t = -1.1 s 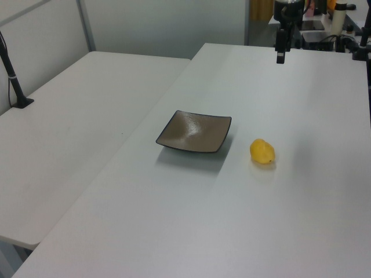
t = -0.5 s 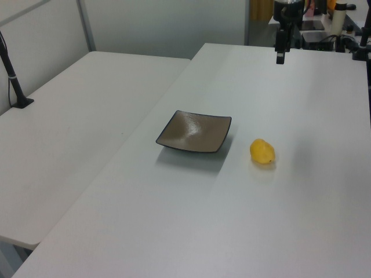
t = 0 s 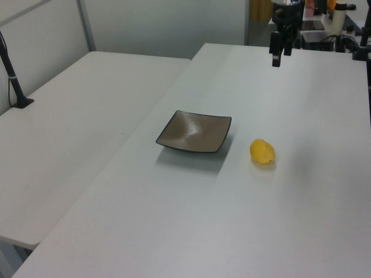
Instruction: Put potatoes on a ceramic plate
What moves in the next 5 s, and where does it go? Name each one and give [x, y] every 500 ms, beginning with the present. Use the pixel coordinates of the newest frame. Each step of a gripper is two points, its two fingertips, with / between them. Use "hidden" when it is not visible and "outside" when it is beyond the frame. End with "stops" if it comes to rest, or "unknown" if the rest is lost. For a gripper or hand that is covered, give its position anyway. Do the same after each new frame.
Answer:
yellow potato: [262, 151] [262, 151] [262, 151] [262, 151] [262, 151] [263, 152] [263, 152] [260, 148] [250, 133] [229, 112] [209, 119]
gripper: [287, 57]/[277, 67] [284, 76]/[274, 87] [274, 98]/[261, 109] [273, 116]/[260, 128] [271, 131]/[258, 143] [274, 147]/[260, 160] [272, 154]/[262, 164] [271, 154]/[262, 163] [260, 139]/[250, 147] [237, 117]/[225, 123] [221, 122]/[210, 128]

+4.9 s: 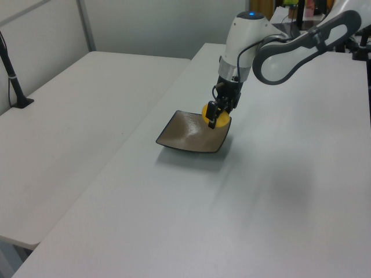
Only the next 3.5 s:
yellow potato: [216, 116] [181, 131] [196, 128] stops
gripper: [223, 122]/[212, 128] [221, 117]/[205, 125] [232, 103]/[217, 113] [253, 82]/[243, 95] [272, 64]/[265, 78] [272, 54]/[263, 66] [269, 58]/[260, 69] [269, 62]/[261, 73]

